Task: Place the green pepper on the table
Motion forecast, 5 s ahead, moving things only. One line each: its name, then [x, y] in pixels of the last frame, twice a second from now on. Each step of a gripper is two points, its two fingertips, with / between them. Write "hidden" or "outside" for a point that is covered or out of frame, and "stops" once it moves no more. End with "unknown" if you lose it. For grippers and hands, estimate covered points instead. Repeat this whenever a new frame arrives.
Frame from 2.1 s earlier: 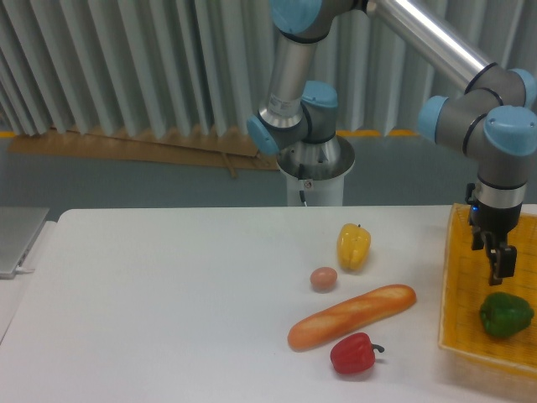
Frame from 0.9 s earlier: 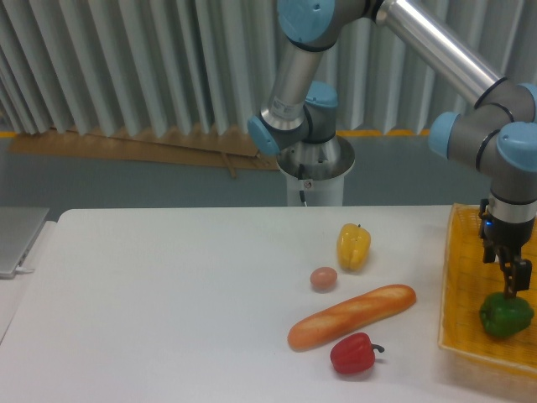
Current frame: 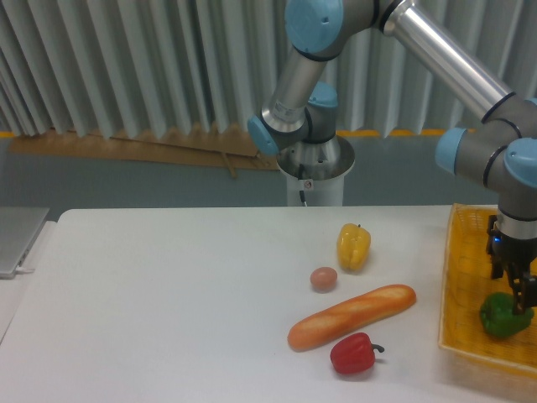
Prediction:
green bell pepper: [506, 315] [506, 315] [506, 316] [505, 317] [504, 317] [490, 305] [452, 269] [393, 253] [341, 264] [311, 287] [298, 310]
gripper: [520, 311]/[498, 278] [523, 323]/[499, 289] [524, 328]/[501, 293] [523, 331]/[499, 297] [516, 327]/[503, 308] [501, 317]/[489, 298] [462, 282]/[451, 263] [392, 261]/[384, 241] [341, 268]/[331, 249] [318, 298]/[306, 282] [305, 318]/[291, 303]

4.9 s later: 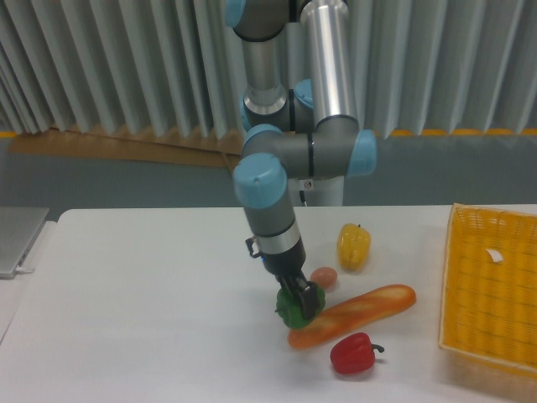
green bell pepper: [300, 306] [293, 324] [309, 330] [306, 320] [273, 313] [233, 310] [227, 319] stops
gripper: [309, 314]/[295, 299] [299, 329]/[286, 318] [315, 338]/[302, 327] [329, 332]/[313, 320] [275, 322]/[262, 310] [235, 319]/[225, 304] [236, 320]/[219, 298] [241, 319]/[220, 293] [314, 294]/[292, 265] [336, 281]/[323, 245] [320, 280]/[302, 246]

